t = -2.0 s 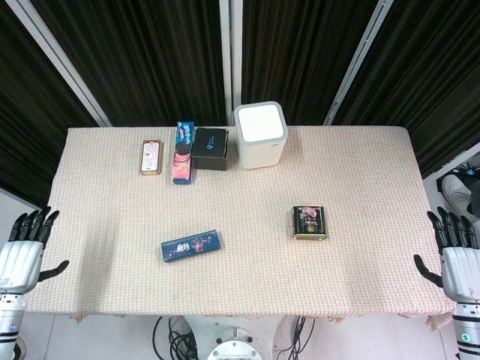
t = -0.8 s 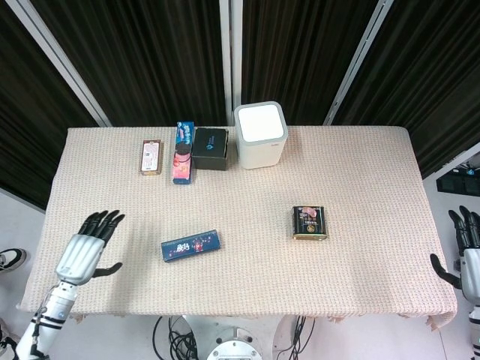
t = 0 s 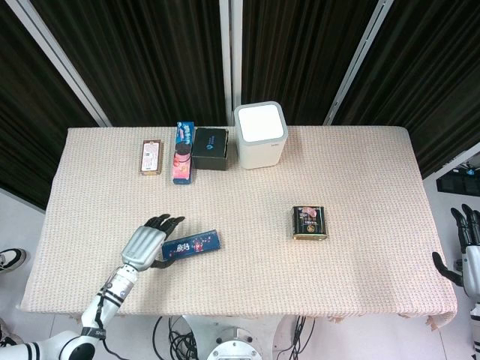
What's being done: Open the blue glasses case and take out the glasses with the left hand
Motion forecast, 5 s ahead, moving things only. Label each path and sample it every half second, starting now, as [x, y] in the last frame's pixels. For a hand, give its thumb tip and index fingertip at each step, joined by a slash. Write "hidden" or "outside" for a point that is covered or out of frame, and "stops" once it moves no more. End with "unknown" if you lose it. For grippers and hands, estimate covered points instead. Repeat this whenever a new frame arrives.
blue glasses case: [191, 246] [191, 246] [191, 246] [191, 245] [191, 243] [187, 240] [186, 234] [185, 231] [185, 231] [182, 238] [183, 244]
left hand: [175, 259]/[185, 218] [179, 259]/[187, 223] [178, 259]/[186, 224] [177, 258]/[185, 224] [176, 255]/[184, 225] [175, 250]/[179, 223] [167, 241]/[172, 211] [171, 233]/[175, 204] [173, 263]/[182, 234] [174, 277]/[186, 248] [183, 270]/[199, 241]

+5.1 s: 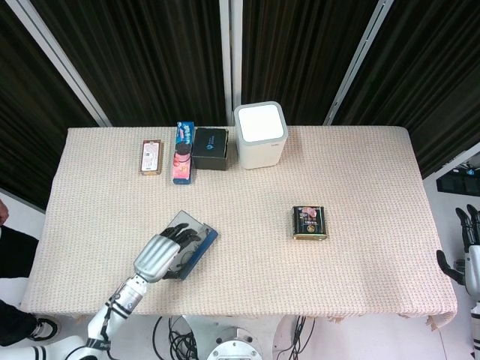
blue glasses case: [183, 245] [183, 245] [182, 245] [182, 245] [177, 245] [170, 247] [163, 253] [160, 260] [163, 268] [166, 271] [167, 272]
thin-framed glasses: [193, 250] hidden hidden hidden [188, 250] [181, 245] [173, 243] [165, 247] [163, 254] [164, 257] [164, 257]
left hand: [185, 268]/[201, 239] [205, 256]/[212, 241] [209, 249]/[216, 238] [208, 247]/[215, 239] [203, 242]/[210, 233] [187, 230]/[193, 222] [167, 225]/[172, 220] [150, 235]/[154, 229] [144, 250]/[146, 242] [150, 249]/[155, 231] [158, 254]/[165, 228]
right hand: [439, 250]/[457, 209] [440, 250]/[459, 209] [440, 250]/[459, 209] [440, 250]/[458, 209] [440, 250]/[458, 209] [437, 250]/[454, 208] [433, 250]/[449, 208] [427, 250]/[440, 208] stops

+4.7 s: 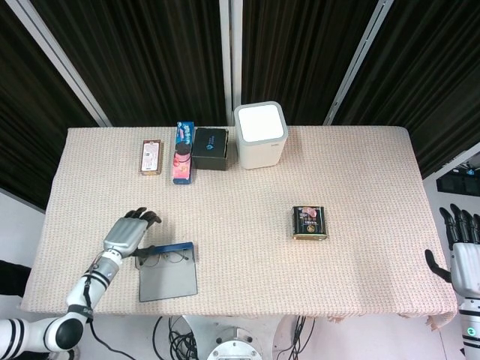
blue glasses case: [167, 272] [167, 272] [167, 272] [167, 272] [167, 272] [168, 269] [169, 256] [170, 251] [171, 246] [171, 244] [172, 241]
thin-framed glasses: [164, 257] [164, 257] [164, 257] [164, 257] [164, 256] [165, 254] [166, 242] [167, 247] stops
left hand: [154, 247]/[161, 221] [161, 258]/[168, 233] [166, 256]/[171, 236] [167, 254]/[171, 239] [168, 251]/[169, 244] [168, 249]/[169, 242] [167, 238]/[169, 229] [169, 234]/[171, 225] [171, 231]/[173, 221] [172, 229]/[175, 219] [172, 227]/[175, 217]

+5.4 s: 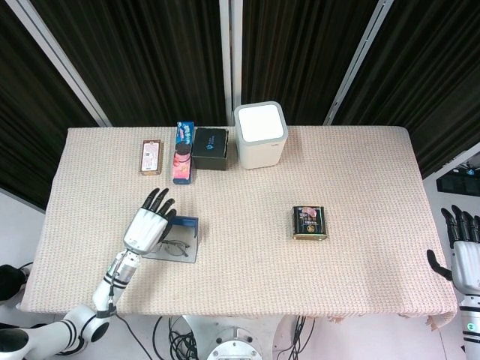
thin-framed glasses: [166, 247] [164, 248] [163, 248] [163, 248] [163, 248] [163, 248] [162, 250] [167, 253] [182, 266] [195, 283] [197, 281]
left hand: [171, 226]/[175, 215] [169, 225]/[174, 211] [167, 225]/[175, 198] [167, 232]/[172, 211] [160, 259]/[164, 240] [161, 256]/[164, 239] [161, 253]/[161, 247] [165, 257]/[165, 251] [179, 271]/[180, 266] [191, 286]/[193, 281] [191, 287]/[205, 250]

